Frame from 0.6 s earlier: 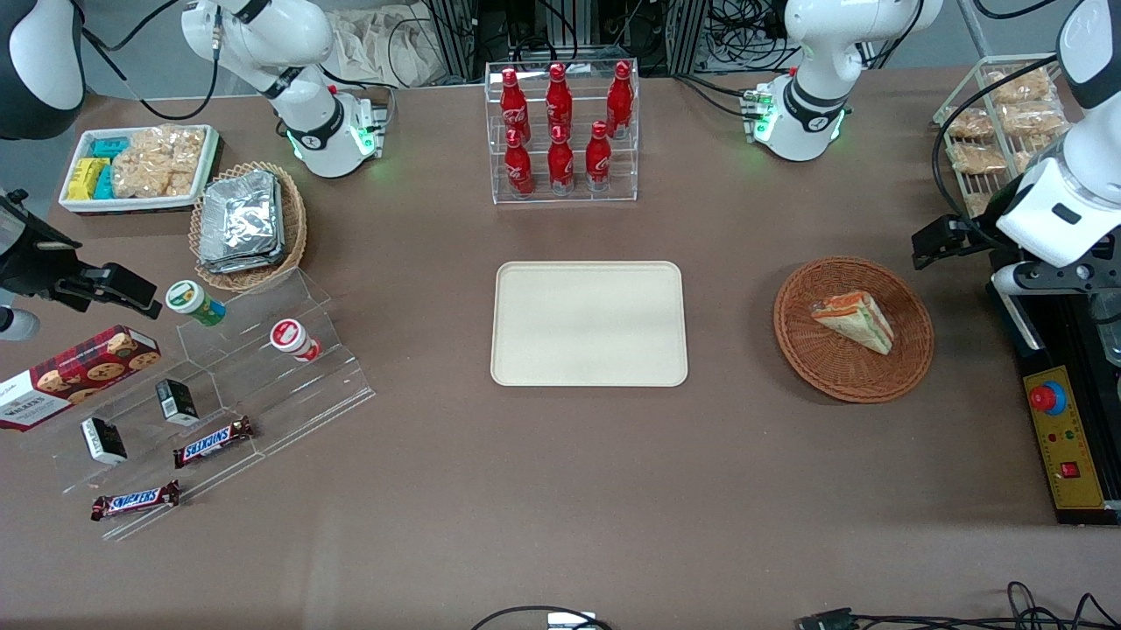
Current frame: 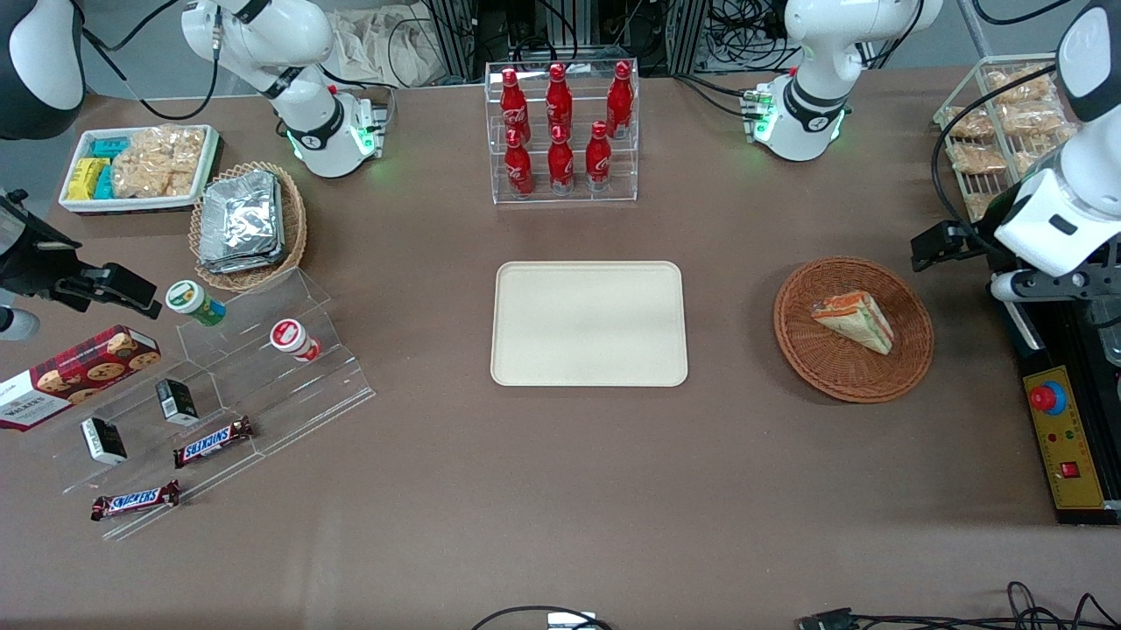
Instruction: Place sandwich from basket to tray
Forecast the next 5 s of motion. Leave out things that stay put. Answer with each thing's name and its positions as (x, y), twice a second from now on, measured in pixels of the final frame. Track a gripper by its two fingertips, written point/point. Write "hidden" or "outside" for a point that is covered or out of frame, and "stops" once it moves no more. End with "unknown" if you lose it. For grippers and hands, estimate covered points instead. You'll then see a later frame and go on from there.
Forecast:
triangular sandwich: (855, 320) (855, 320) (855, 320) (855, 320) (855, 320) (855, 320) (855, 320) (867, 320) (857, 315) (821, 322) (752, 315)
gripper: (916, 266)/(986, 263) (902, 294)/(957, 276) (893, 302)/(934, 278) (876, 310)/(908, 280) (861, 317)/(886, 287) (853, 323)/(876, 293) (849, 325)/(866, 302) (863, 317)/(870, 310) (853, 306)/(861, 304) (816, 305)/(826, 305) (743, 290)/(752, 292)

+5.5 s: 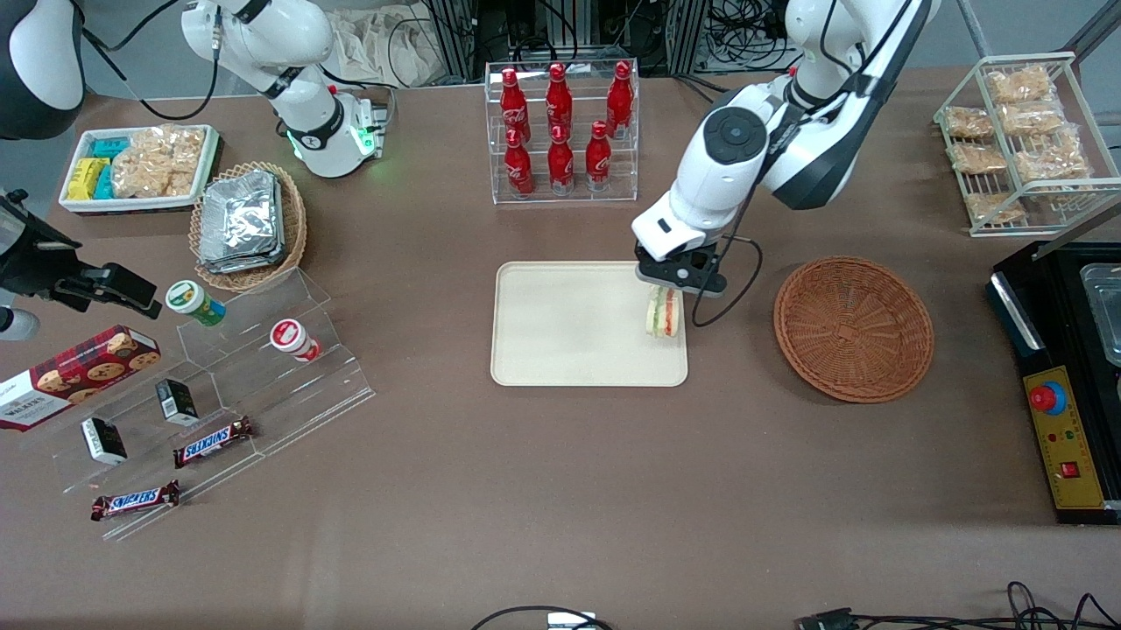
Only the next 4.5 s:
gripper: (660, 281)/(669, 283) (642, 298)/(650, 300) (639, 302)/(646, 304) (628, 302)/(655, 306) (641, 335)/(689, 331) (697, 374)/(748, 356) (742, 387)/(793, 365) (766, 387)/(817, 364) (841, 355)/(897, 338) (903, 281)/(970, 272)

